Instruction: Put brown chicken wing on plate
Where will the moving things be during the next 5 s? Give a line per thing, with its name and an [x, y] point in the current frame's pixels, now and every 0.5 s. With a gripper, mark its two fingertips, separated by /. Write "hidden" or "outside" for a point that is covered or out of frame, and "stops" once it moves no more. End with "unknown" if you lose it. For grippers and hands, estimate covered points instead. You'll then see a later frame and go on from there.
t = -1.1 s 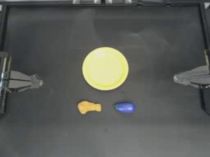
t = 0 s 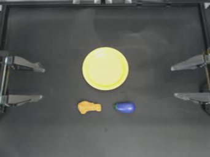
brown chicken wing: [89, 107] [89, 107] [89, 107] [89, 107] [89, 107] [89, 107] [91, 104] [98, 85] [105, 68] [104, 65] [104, 66]
left gripper: [45, 71]/[42, 97] [59, 77]/[57, 102] [73, 84]/[72, 107] [88, 91]/[87, 112] [90, 97]/[88, 116] [89, 101]/[87, 114] [88, 100]/[87, 109] [97, 81]/[97, 91] [104, 64]/[104, 75] [103, 61]/[103, 71] [103, 61]/[104, 73]

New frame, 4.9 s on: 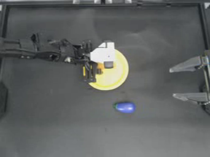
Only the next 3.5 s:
left gripper: [102, 62]/[103, 71] [106, 56]/[107, 75] [107, 50]/[109, 71] [103, 49]/[104, 70] [94, 60]/[95, 81] [82, 67]/[84, 88] [73, 72]/[73, 93] [66, 77]/[65, 98]

